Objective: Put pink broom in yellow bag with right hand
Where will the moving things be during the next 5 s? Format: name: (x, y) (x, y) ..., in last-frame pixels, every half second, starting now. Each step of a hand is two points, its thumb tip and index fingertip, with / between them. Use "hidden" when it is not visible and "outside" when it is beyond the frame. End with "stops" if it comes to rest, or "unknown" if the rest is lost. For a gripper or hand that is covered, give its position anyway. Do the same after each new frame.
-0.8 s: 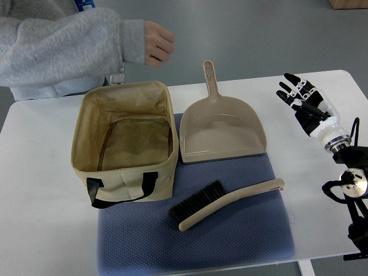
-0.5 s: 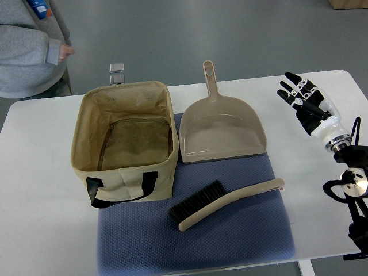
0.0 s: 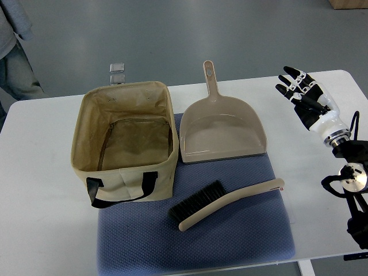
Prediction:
pink hand broom with black bristles: (222, 202) (222, 202) (222, 202) (222, 202) (219, 203) (215, 203) (210, 196) (195, 159) (181, 121) (163, 93) (135, 120)
white and black robot hand: (292, 98)/(284, 68) (292, 97)/(284, 67) (282, 101)/(270, 67) (243, 143)/(232, 115) (242, 160)/(231, 139) (241, 178)/(229, 163) (239, 184)/(225, 174) (226, 144)/(213, 135) (214, 104)/(201, 96) (199, 73)/(186, 64) (198, 83)/(182, 58)

